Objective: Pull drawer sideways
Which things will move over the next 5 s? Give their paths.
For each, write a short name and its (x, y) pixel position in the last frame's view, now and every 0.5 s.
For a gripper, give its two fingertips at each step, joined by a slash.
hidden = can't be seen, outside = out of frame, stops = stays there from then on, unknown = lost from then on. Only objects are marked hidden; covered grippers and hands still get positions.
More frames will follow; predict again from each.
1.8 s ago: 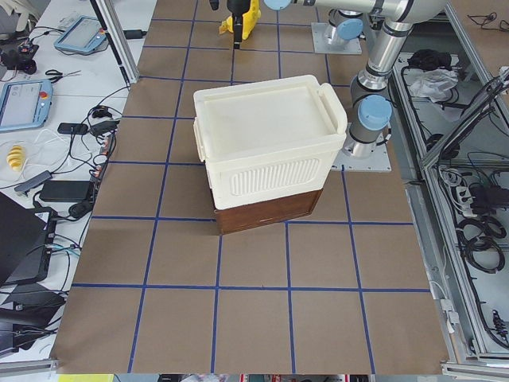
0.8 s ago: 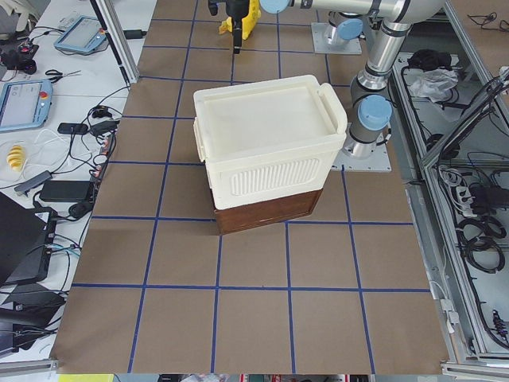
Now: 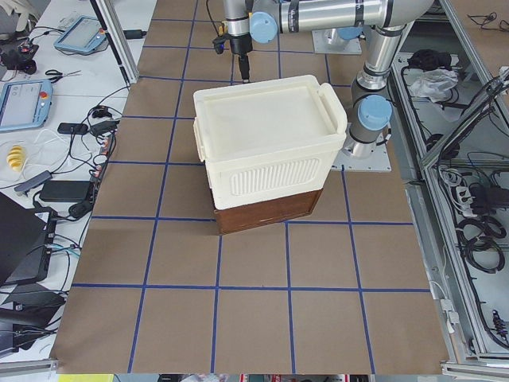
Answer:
black two-finger gripper: (246, 83)/(247, 79) (242, 103)/(247, 99) (239, 113)/(247, 110) (238, 117)/(248, 115) (238, 120)/(248, 118) (238, 122)/(248, 120) (238, 123)/(248, 122) (238, 125)/(248, 123) (238, 127)/(248, 125) stops

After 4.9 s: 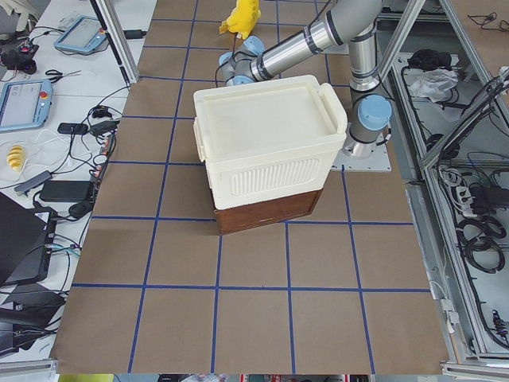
black two-finger gripper: (238, 131)/(248, 129) (239, 131)/(247, 129) (240, 131)/(245, 130) (241, 131)/(244, 130) (241, 129)/(244, 129) (241, 126)/(244, 125) (241, 123)/(244, 122) (241, 120)/(244, 120) (241, 118)/(245, 118) stops

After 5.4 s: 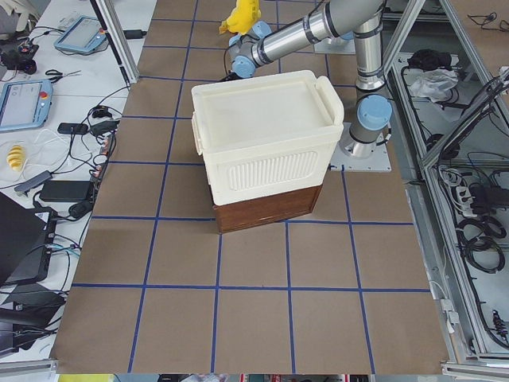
black two-finger gripper: (242, 114)/(245, 113) (240, 114)/(246, 113) (239, 115)/(247, 114) (238, 115)/(248, 114) (238, 115)/(248, 114) (237, 116)/(248, 115) (237, 116)/(247, 115) (236, 112)/(247, 112) (236, 110)/(247, 109) (237, 104)/(247, 104) (237, 93)/(247, 93)

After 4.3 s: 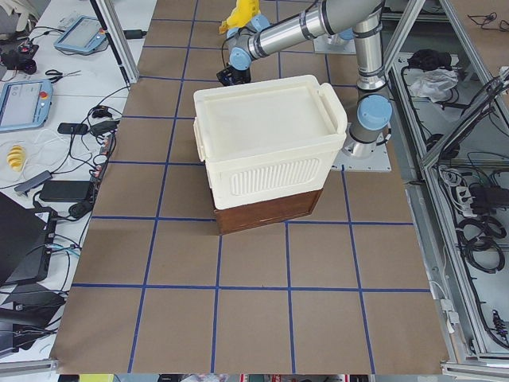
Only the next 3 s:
black two-finger gripper: (236, 108)/(247, 107) (237, 97)/(247, 96) (238, 85)/(248, 85) (240, 72)/(248, 73) (245, 53)/(248, 56) (241, 54)/(243, 54) (238, 55)/(238, 52)

